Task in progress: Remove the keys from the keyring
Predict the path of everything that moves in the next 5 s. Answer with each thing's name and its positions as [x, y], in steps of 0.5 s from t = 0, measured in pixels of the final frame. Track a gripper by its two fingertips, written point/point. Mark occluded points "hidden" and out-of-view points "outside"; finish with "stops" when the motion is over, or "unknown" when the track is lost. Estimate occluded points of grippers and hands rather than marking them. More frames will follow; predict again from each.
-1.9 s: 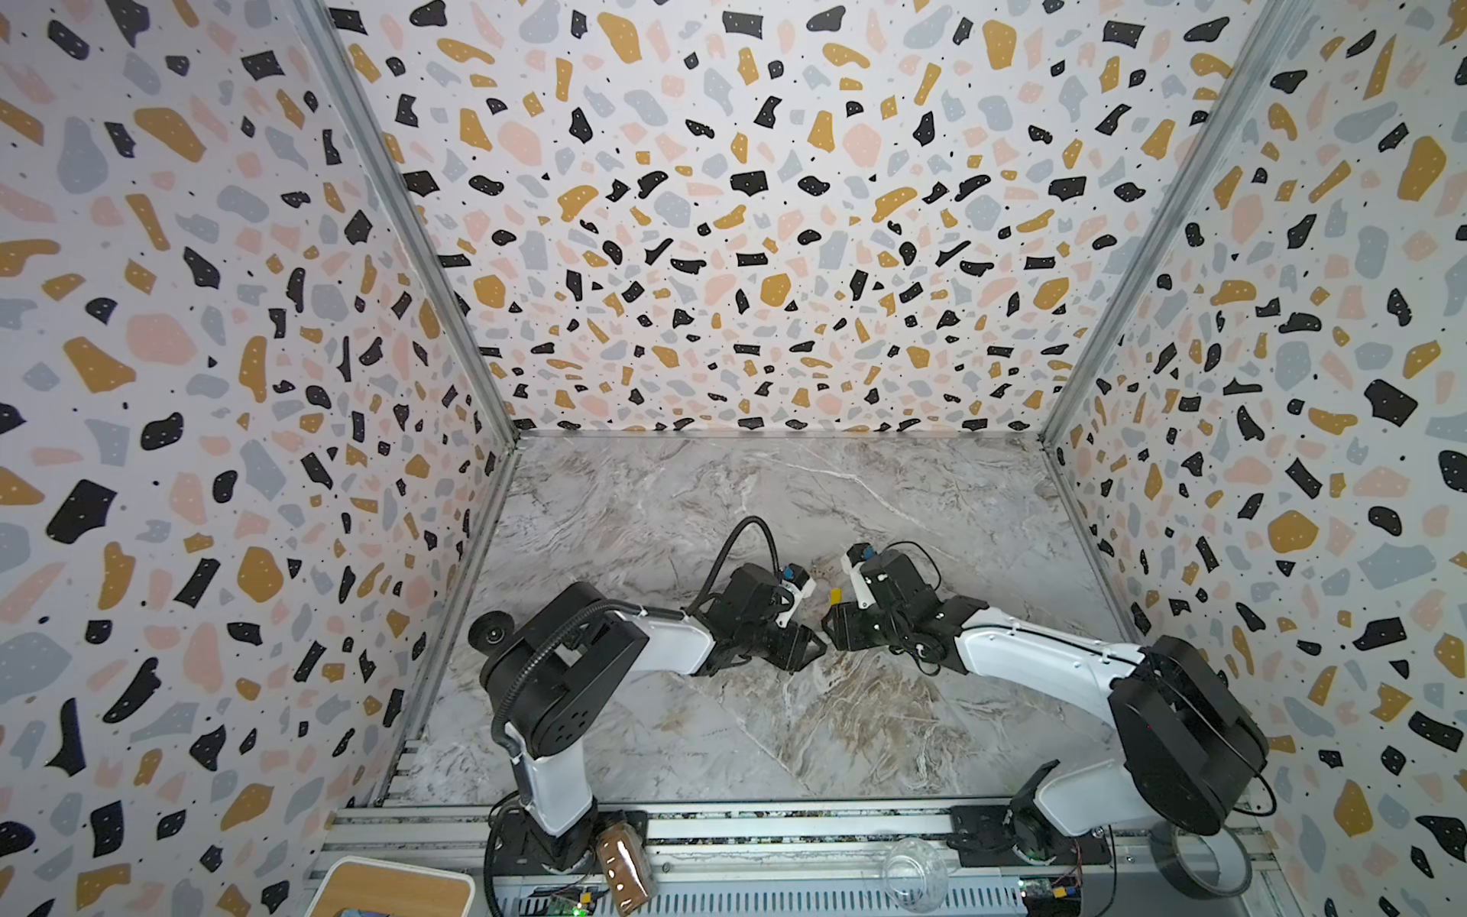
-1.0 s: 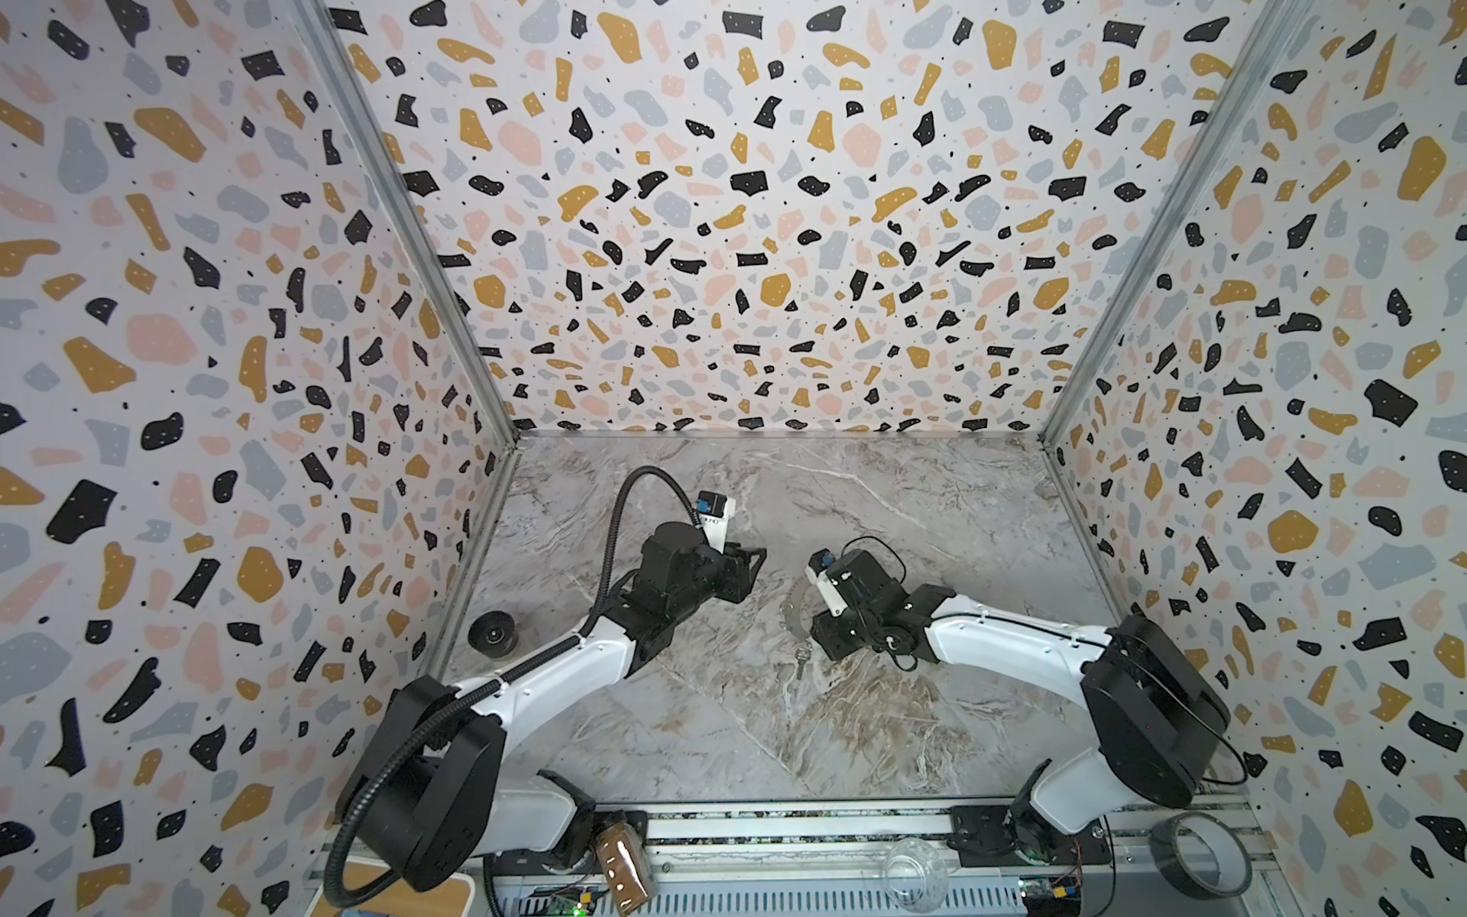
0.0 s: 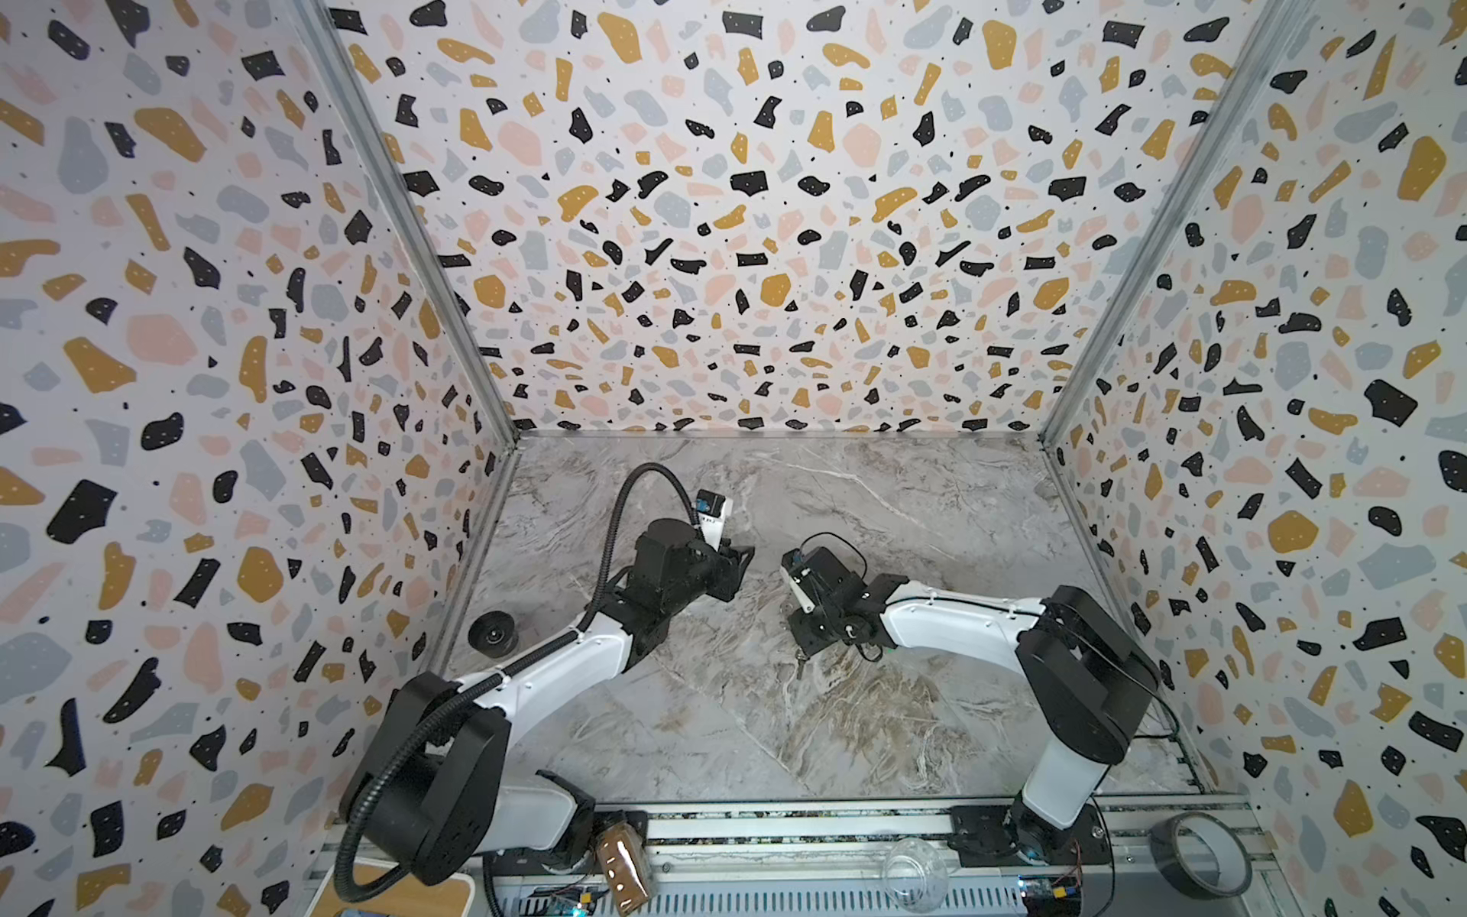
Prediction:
metal keyring with flat plate: [805, 614] [805, 614] [805, 614] [812, 614] [813, 613] [802, 619] [804, 627] [805, 630] [803, 630] [796, 637] [787, 646]
robot's left gripper: [730, 543]/[752, 551] [729, 546]/[751, 554] [729, 548]/[750, 556] [725, 533]/[747, 547] [750, 550]/[764, 567] [777, 585]/[784, 604] [787, 596]/[792, 613] [789, 599]/[793, 613] [793, 606]/[795, 615] [798, 611]/[798, 612] [794, 620]/[794, 621]
robot's right gripper: [795, 624]/[804, 620] [801, 629]/[805, 627] [803, 628]/[803, 628] [805, 597]/[805, 597] [802, 582]/[802, 581] [802, 580]/[802, 580] [798, 589]/[798, 589] [795, 601]/[795, 601] [793, 599]/[793, 598] [806, 601]/[808, 587] [839, 620]/[844, 600]

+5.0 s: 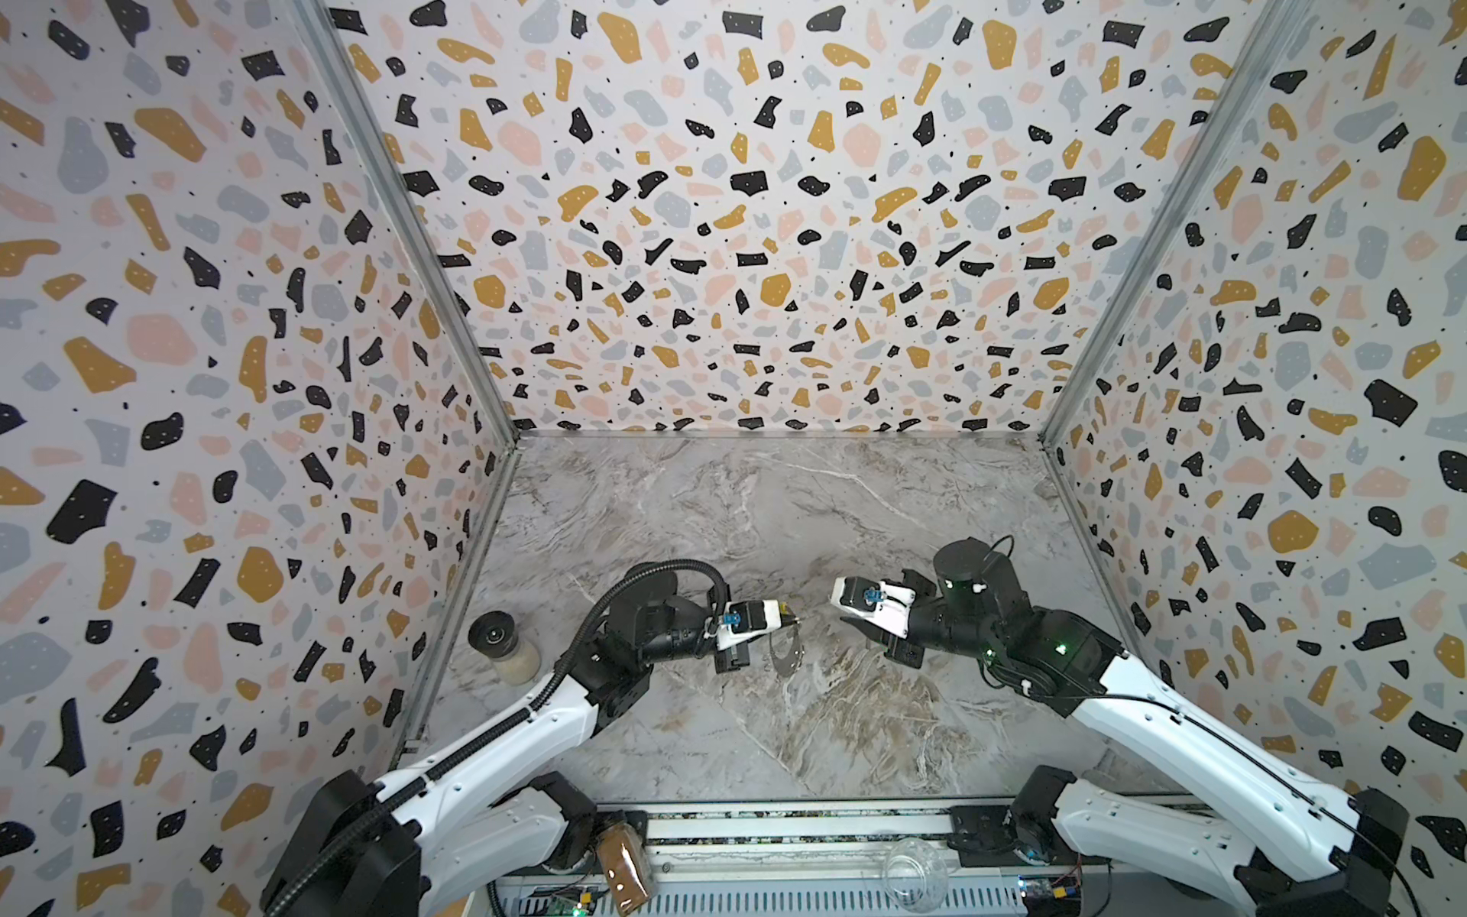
metal keyring with flat plate: [786, 646] [793, 643] [804, 628] [809, 629] [805, 632] [806, 631] [807, 626] [811, 618] [814, 612] stops
key with yellow tag: [789, 617] [793, 612] [807, 591] [810, 590] [811, 593] [804, 592] [802, 590] [805, 584] stops
robot's left gripper: [794, 620]/[794, 621] [795, 620]/[795, 620] [809, 599]/[809, 599] [814, 604]/[814, 605] [815, 607]/[815, 607] [812, 606]/[812, 607] [808, 601]/[809, 601] [811, 591]/[811, 592] [819, 587]/[819, 588] [816, 585]/[816, 586] [814, 573]/[814, 573]
robot's right gripper: [839, 615]/[844, 595] [824, 633]/[831, 609] [812, 640]/[821, 614] [820, 625]/[831, 599] [806, 620]/[813, 602] [810, 617]/[810, 614] [826, 596]/[828, 593] [826, 584]/[827, 582] stops

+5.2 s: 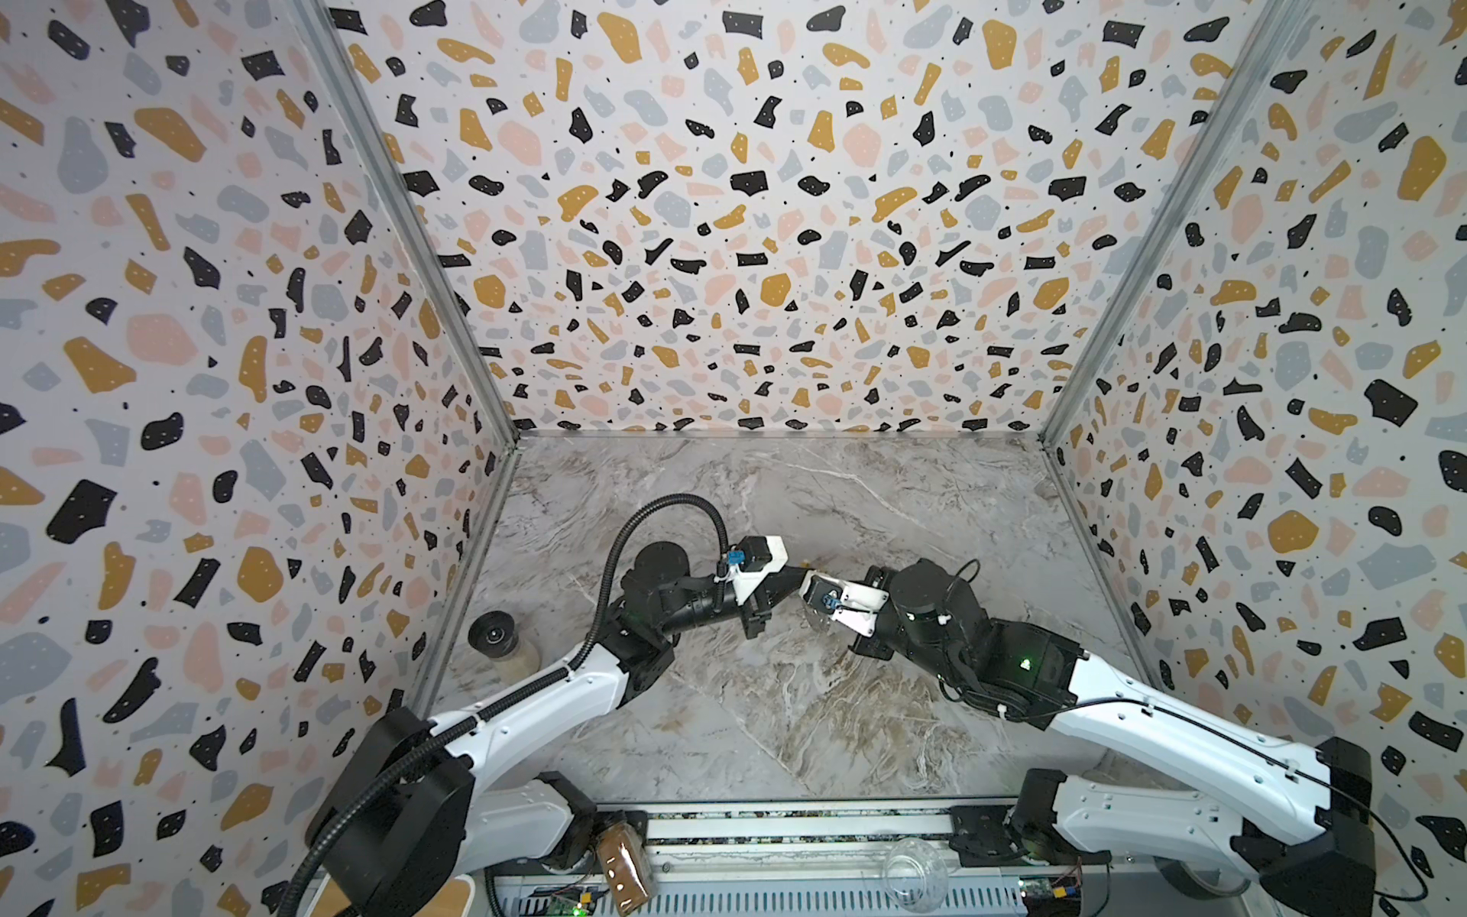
robot's right gripper: [829, 584]/[830, 581] [829, 587]/[831, 585] [825, 596]/[826, 593] [832, 618]/[841, 599] [844, 599]/[856, 579] [828, 582]/[835, 570] stops

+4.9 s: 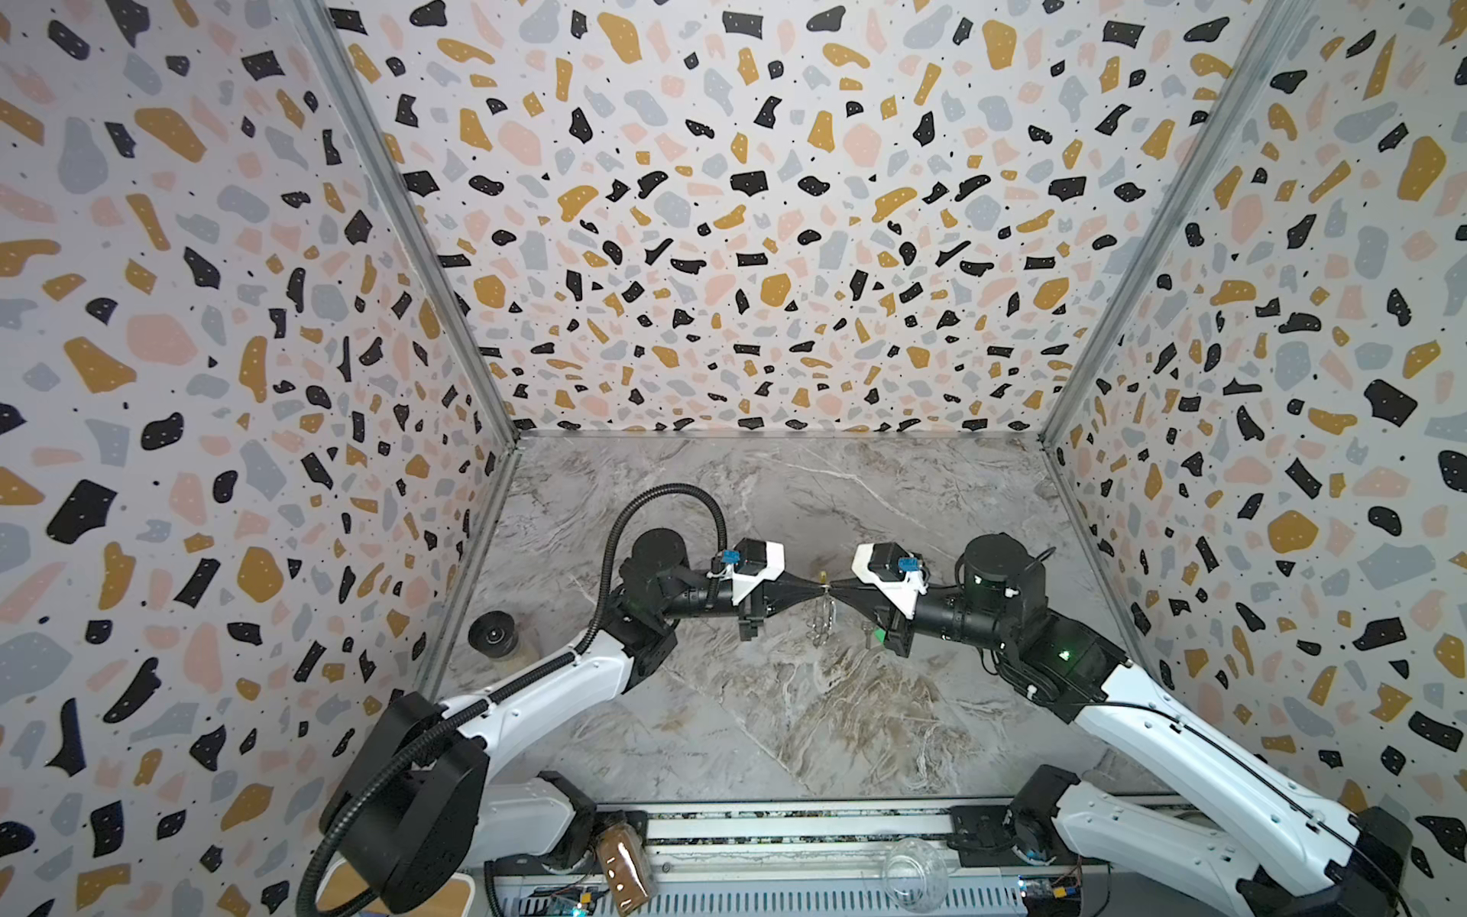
robot's right gripper: [828, 589]/[829, 585] [828, 590]/[828, 589] [832, 590]/[832, 590] [831, 593]/[831, 593] [829, 598]/[829, 597] [833, 601]/[833, 600] [834, 599]/[834, 599] [835, 601]/[835, 601] [837, 602]/[837, 602] [834, 600]/[840, 583] [852, 594]/[860, 574]

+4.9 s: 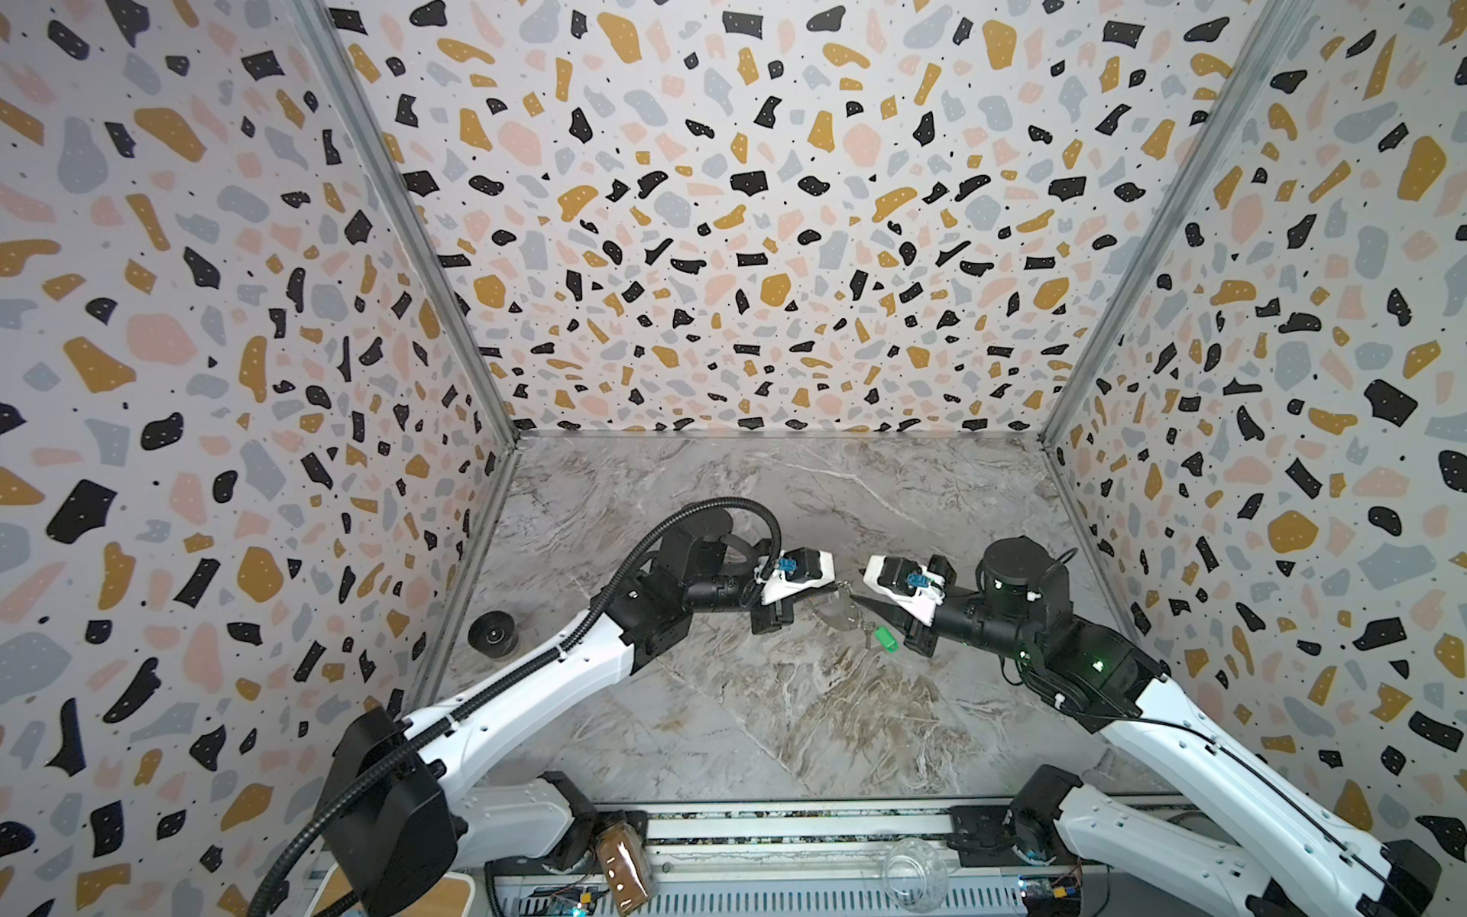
robot's right gripper: [851, 593]/[859, 572] [857, 586]/[865, 567] [867, 579]/[873, 563] [857, 595]/[860, 581] [854, 598]/[855, 592] [853, 599]/[853, 598] [851, 600]/[852, 599] [848, 603]/[848, 602] [845, 603]/[845, 602] [843, 602]/[843, 601] [867, 587]/[875, 565]

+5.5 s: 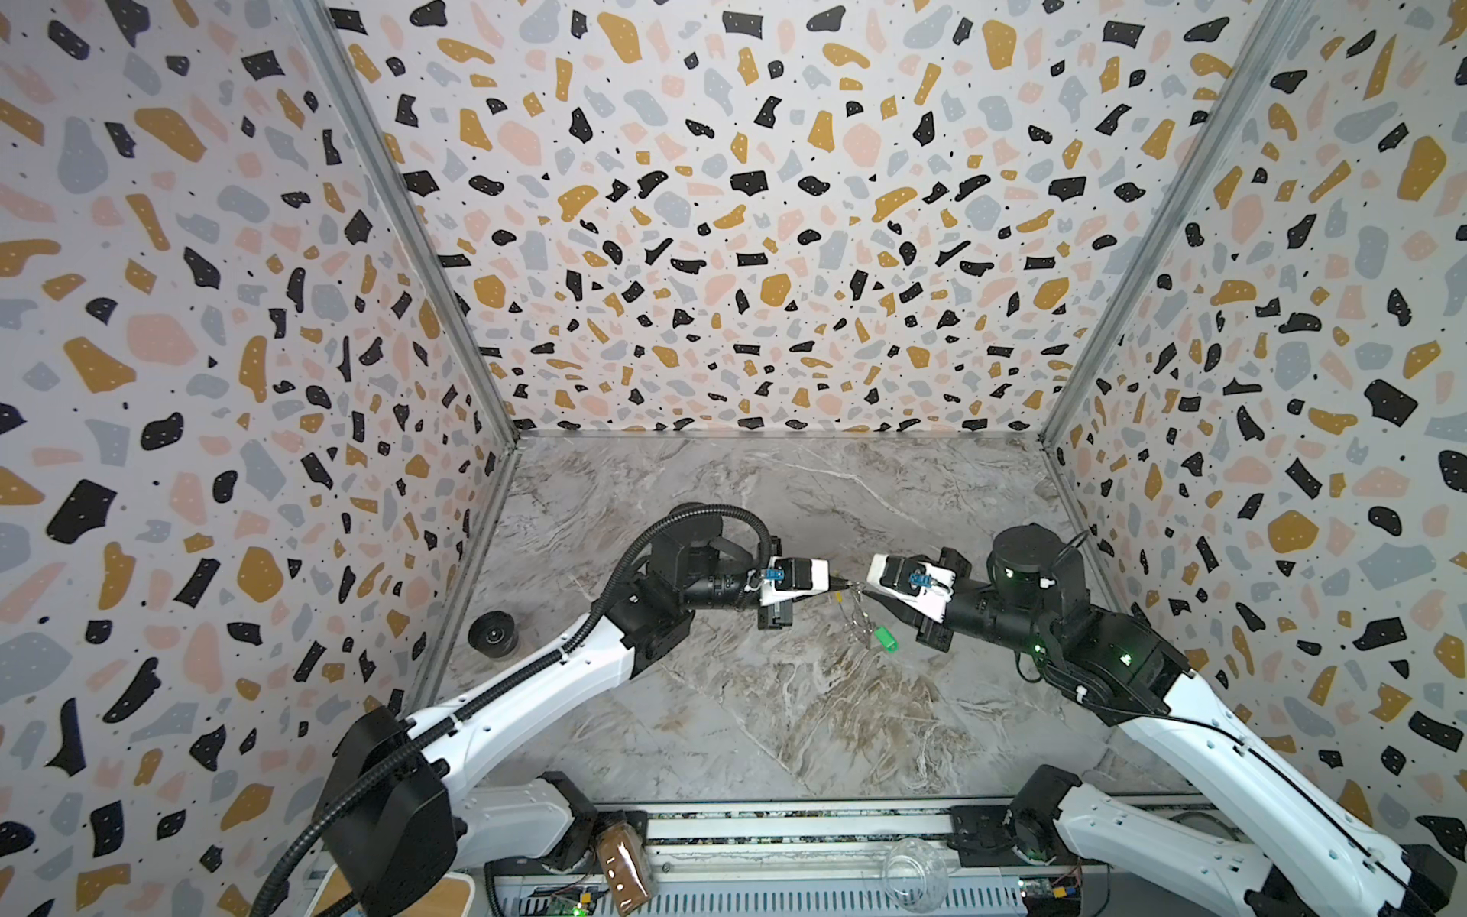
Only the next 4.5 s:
key with yellow tag: [839, 594] [851, 569] [845, 562] [843, 560] [846, 562] [843, 564] stops

